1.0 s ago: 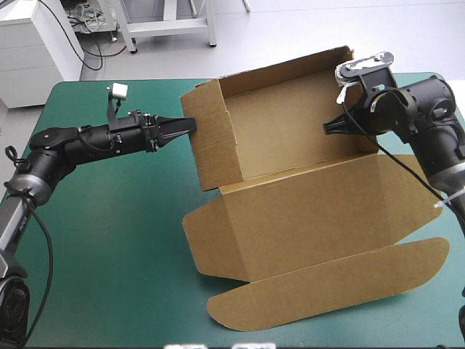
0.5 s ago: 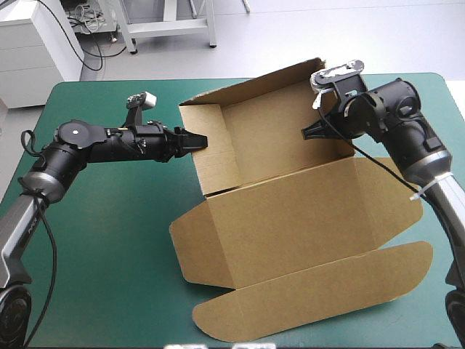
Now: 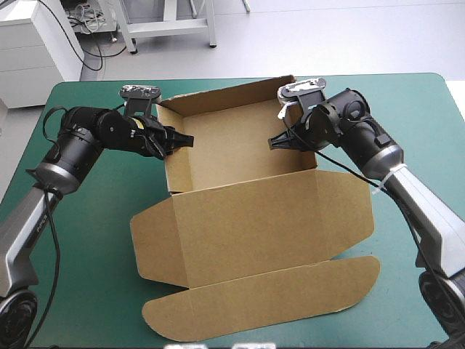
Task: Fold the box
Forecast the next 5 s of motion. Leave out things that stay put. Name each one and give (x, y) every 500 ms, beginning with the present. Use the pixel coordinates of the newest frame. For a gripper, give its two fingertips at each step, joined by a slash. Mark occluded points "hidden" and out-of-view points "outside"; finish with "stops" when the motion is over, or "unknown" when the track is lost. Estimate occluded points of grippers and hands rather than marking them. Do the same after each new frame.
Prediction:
brown cardboard box: (252, 214) (249, 223) (251, 231) (251, 229) (251, 229) (251, 228) (251, 228) (251, 228) (287, 213) (360, 198) (397, 194)
left gripper: (173, 151)/(176, 148) (173, 157)/(177, 155) (179, 164)/(182, 163) (177, 165)/(186, 166) (169, 162)/(192, 167) (145, 133)/(165, 133) (84, 159)/(89, 145) (77, 279)/(71, 274) (94, 287)/(89, 283) stops
right gripper: (302, 148)/(307, 148) (295, 158)/(300, 157) (295, 169)/(299, 168) (292, 165)/(300, 164) (285, 150)/(306, 146) (290, 128)/(311, 126) (298, 119)/(320, 117) (289, 140)/(305, 137) (330, 140)/(336, 139) (417, 140)/(421, 140) outside

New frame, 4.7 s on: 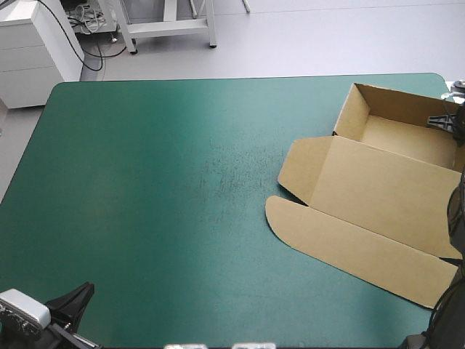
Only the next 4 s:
brown cardboard box: (392, 195) (401, 193) (406, 192) stops
right gripper: (458, 145)/(463, 146) outside outside outside outside outside (367, 169)/(405, 160) (379, 234)/(420, 226) (383, 252)/(424, 246)

